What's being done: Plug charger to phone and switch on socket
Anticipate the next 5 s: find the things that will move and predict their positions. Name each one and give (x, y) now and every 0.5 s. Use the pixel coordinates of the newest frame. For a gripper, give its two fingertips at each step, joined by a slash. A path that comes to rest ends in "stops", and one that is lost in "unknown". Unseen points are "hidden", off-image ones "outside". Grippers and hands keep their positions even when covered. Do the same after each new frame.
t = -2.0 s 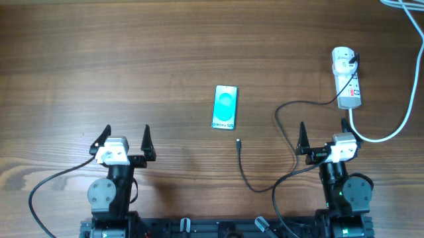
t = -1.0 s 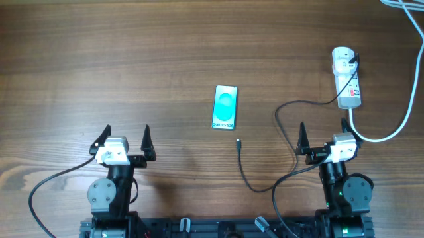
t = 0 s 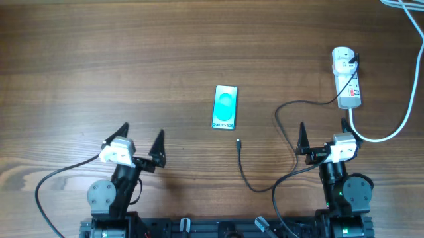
robot's left gripper: (130, 123)/(163, 131) (118, 115)/(157, 142) (142, 82)/(171, 83) (173, 89)/(211, 90) (187, 98)/(222, 96) (201, 107)/(236, 105) (210, 126)/(243, 126) (206, 102)/(242, 100) (224, 110)/(258, 114) (232, 109)/(264, 113) (235, 107)/(267, 108)

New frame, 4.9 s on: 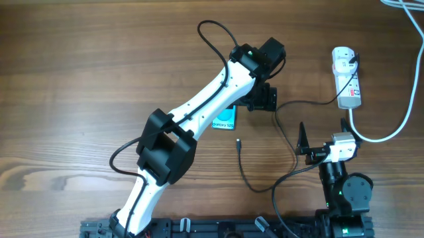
robot's left gripper: (235, 107)/(267, 109) (225, 108)/(256, 111) (207, 97)/(238, 97) (205, 104)/(235, 104) (205, 102)/(235, 102) (203, 107)/(233, 108) (206, 107)/(235, 107) (210, 107)/(240, 109) stops

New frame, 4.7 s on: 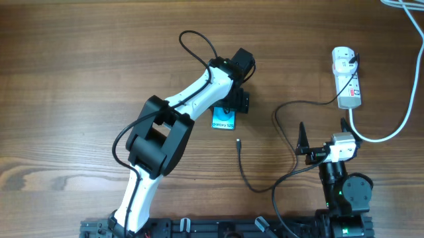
blue-screen Galaxy phone: (225, 107) (225, 107) (225, 107) (225, 107) (225, 107) (224, 108) (228, 105) (235, 100) (236, 86) (222, 69) (208, 59)
robot's left gripper: (211, 106)/(240, 110) (211, 106)/(240, 110) (211, 106)/(240, 110) (212, 106)/(238, 109) (213, 106)/(237, 109) (214, 106)/(236, 109) (215, 107)/(236, 110) (228, 100)/(251, 101) (232, 91)/(247, 78) (221, 76)/(226, 52) (208, 68)/(210, 43)

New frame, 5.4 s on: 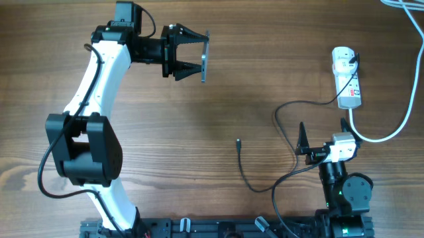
robot's right gripper: (302, 123)/(340, 119) (302, 123)/(340, 119) (302, 123)/(340, 119) (302, 123)/(340, 119) (302, 123)/(340, 119) (302, 123)/(340, 119) (302, 123)/(340, 119) (279, 137)/(307, 119) (283, 124)/(313, 105) (248, 121)/(274, 117) (240, 115)/(268, 121)

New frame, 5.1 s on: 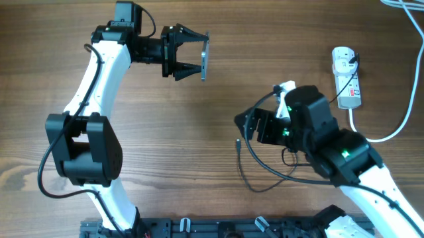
blue-screen Galaxy phone: (205, 56) (205, 56) hidden hidden hidden hidden hidden hidden (221, 61) stops
robot's left gripper: (206, 67)/(206, 40) (206, 67)/(207, 40) (211, 74)/(217, 49) (212, 74)/(217, 48) (214, 75)/(219, 49) (214, 75)/(219, 49) (214, 75)/(219, 48) (214, 76)/(220, 46) (215, 72)/(219, 50) (217, 65)/(218, 58) (218, 60)/(218, 60)
robot's right gripper: (236, 119)/(265, 124) (199, 90)/(237, 87) (205, 69)/(234, 70) (207, 63)/(233, 66) (205, 66)/(225, 68) (210, 64)/(218, 65) (216, 64)/(217, 64) (229, 64)/(230, 65) (227, 66)/(227, 67) (223, 64)/(223, 65) (224, 45)/(235, 79)

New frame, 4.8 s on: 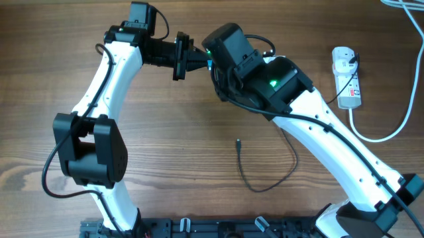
blue-screen Galaxy phone: (222, 61) (221, 61) (213, 61) (204, 57) (199, 56) stops
robot's left gripper: (217, 61)/(217, 61) (216, 59)/(216, 59) (211, 60)/(211, 59) (207, 58)/(207, 58) (195, 55)/(195, 54) stops
robot's right gripper: (221, 55)/(224, 77) (267, 44)/(294, 75) (258, 83)/(294, 99) (245, 93)/(281, 100) (235, 122)/(265, 123) (232, 143)/(260, 143) (236, 147)/(250, 148) (234, 151)/(246, 151) (237, 152)/(243, 152) stops

